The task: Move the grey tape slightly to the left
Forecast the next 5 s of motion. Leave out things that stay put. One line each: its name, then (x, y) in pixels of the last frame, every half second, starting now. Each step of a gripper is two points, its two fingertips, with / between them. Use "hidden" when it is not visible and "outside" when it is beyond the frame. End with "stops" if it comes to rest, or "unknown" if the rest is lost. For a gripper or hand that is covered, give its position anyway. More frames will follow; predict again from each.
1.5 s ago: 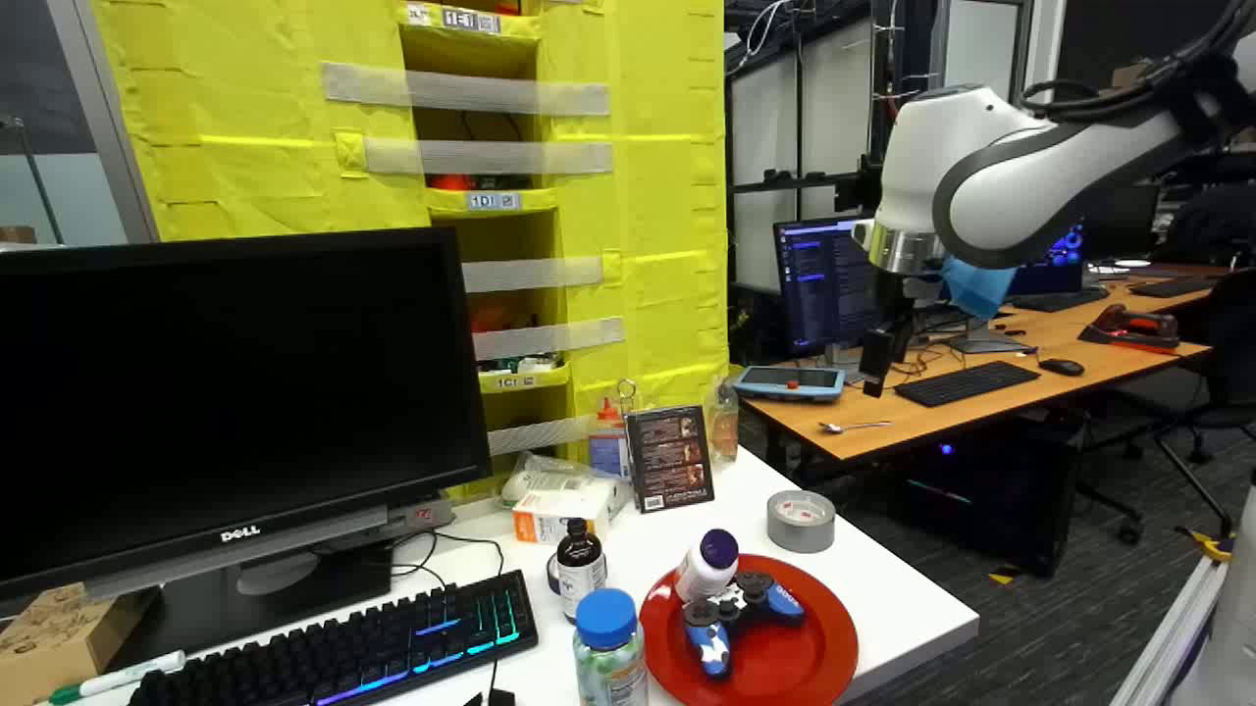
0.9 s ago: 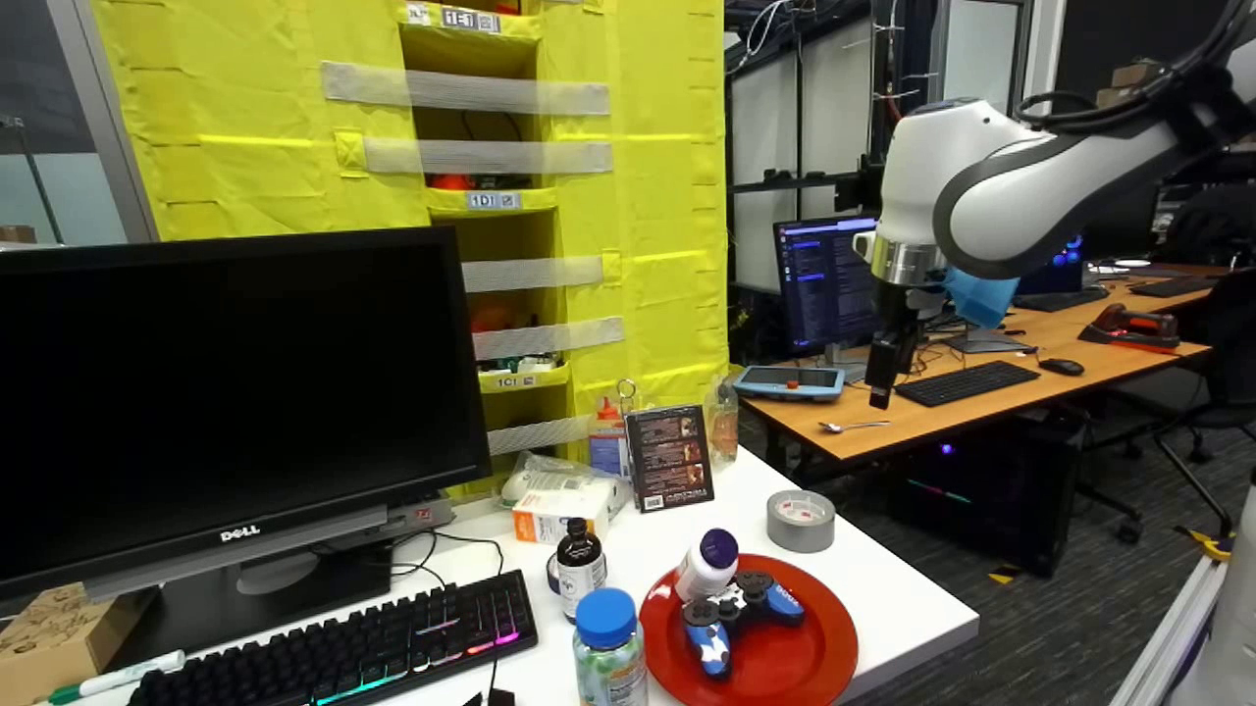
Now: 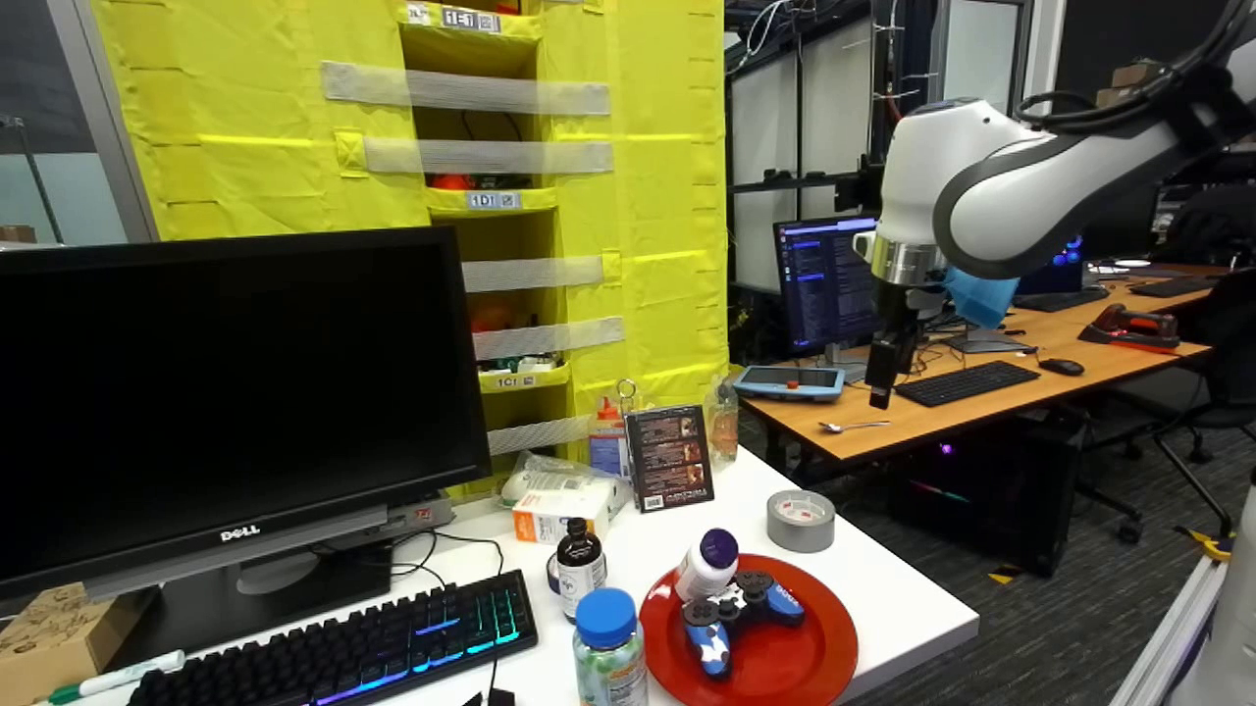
black robot gripper: (879, 408)/(875, 402) (872, 401)/(868, 395) (862, 374)/(858, 369) (848, 221)/(843, 218) (873, 80)/(868, 78) (811, 148)/(808, 144) (778, 244)/(776, 239) (785, 311)/(783, 305) (778, 350)/(776, 344) stops

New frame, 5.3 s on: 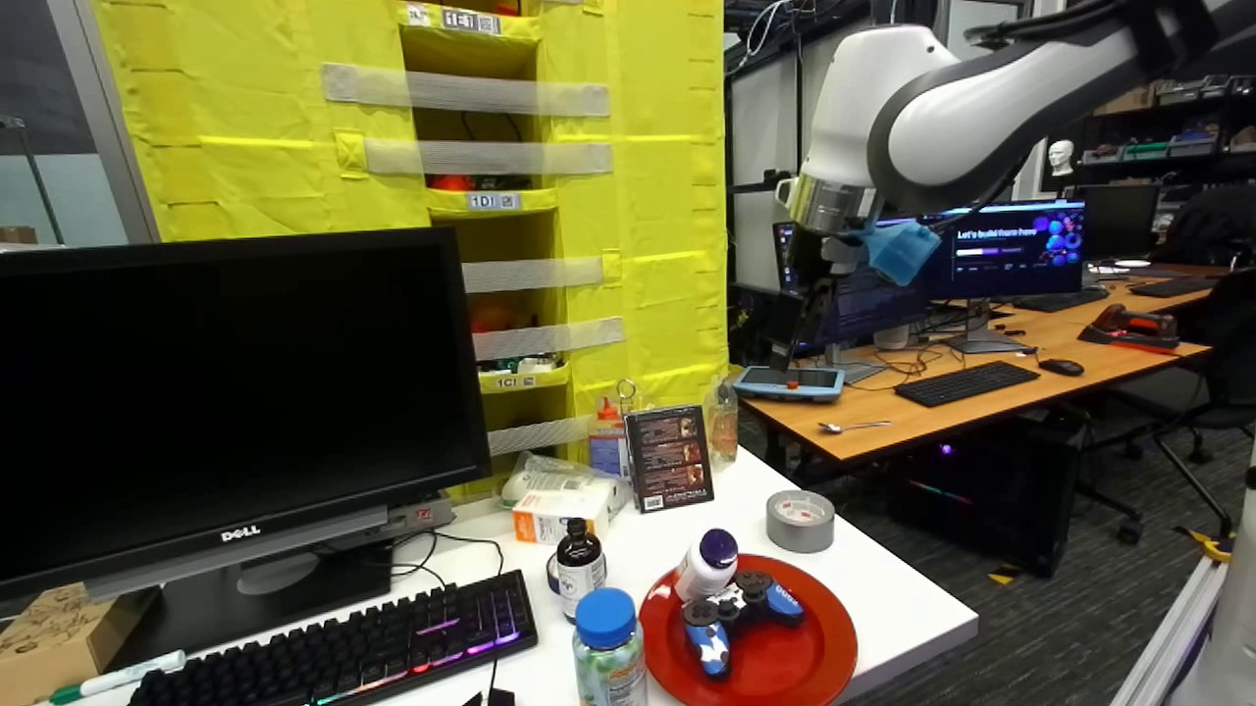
grey tape roll: (801, 520) (801, 520) (801, 520) (801, 520) (801, 520) (801, 520) (801, 520) (801, 520) (789, 517) (765, 513) (723, 522)
black robot gripper: (777, 359)/(775, 353) (772, 423)/(770, 417) (797, 464)/(793, 459) (825, 504)/(819, 500) (828, 519)/(822, 515) (810, 513)/(805, 509) (801, 505)/(797, 501) (799, 498)/(794, 495) (780, 509)/(775, 505) (756, 511)/(750, 507) (716, 521)/(710, 517)

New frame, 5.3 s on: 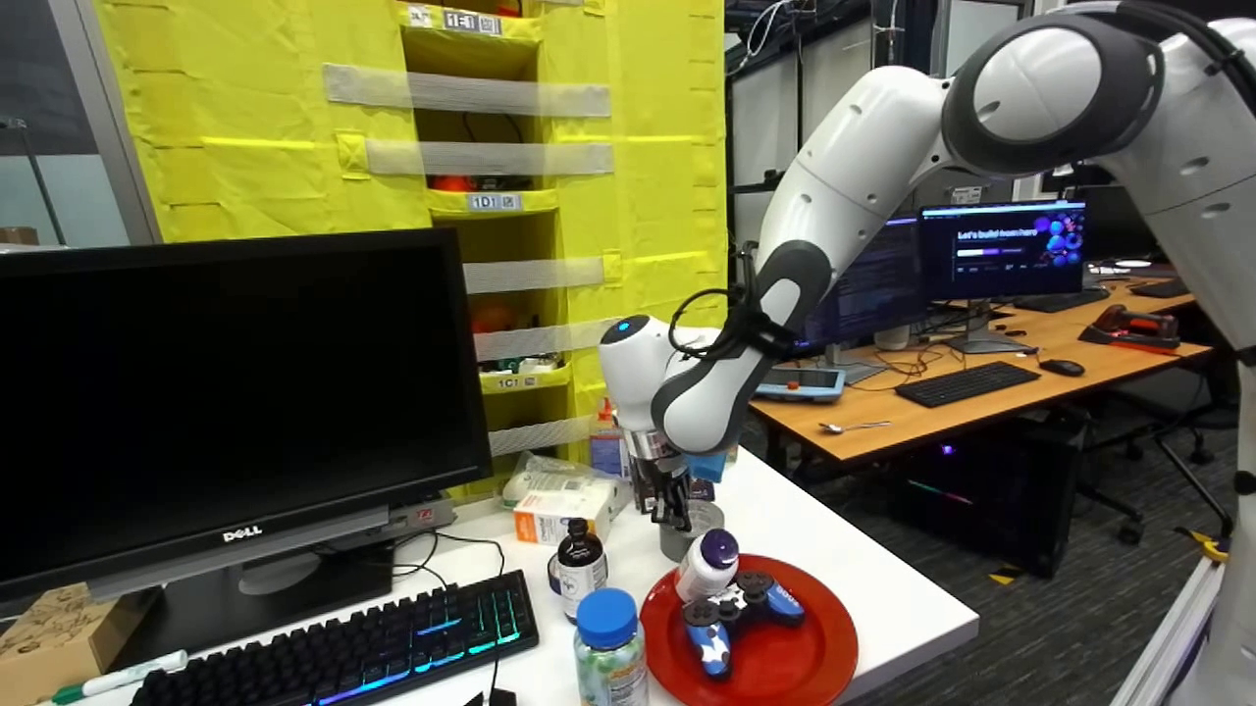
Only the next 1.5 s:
black robot gripper: (685, 531)/(679, 528) (661, 541)/(655, 537) (659, 479)/(653, 475) (683, 414)/(677, 410)

